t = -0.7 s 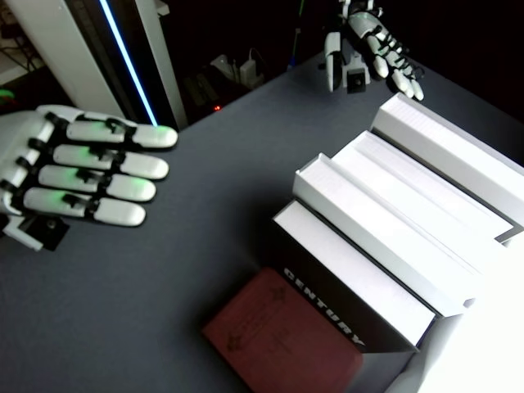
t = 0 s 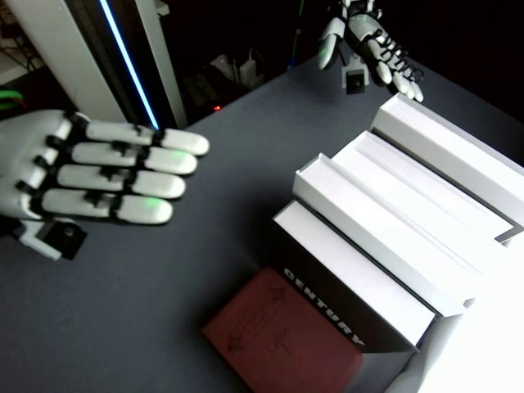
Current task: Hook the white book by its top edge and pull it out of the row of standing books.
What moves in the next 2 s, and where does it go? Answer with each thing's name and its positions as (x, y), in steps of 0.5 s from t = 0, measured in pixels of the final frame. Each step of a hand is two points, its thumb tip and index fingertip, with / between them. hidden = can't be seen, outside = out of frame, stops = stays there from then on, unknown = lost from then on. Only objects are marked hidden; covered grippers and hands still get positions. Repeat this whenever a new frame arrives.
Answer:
white hardcover book: (382, 237) (382, 237) (382, 237) (358, 229) (329, 219)
left robot hand: (154, 138)/(208, 146) (230, 142)/(297, 144) (262, 149)/(338, 167) (233, 137)/(298, 163) (192, 119)/(241, 151)
right robot hand: (323, 68)/(387, 82) (326, 72)/(390, 87) (329, 73)/(396, 88) (333, 72)/(400, 82) (336, 70)/(403, 74)

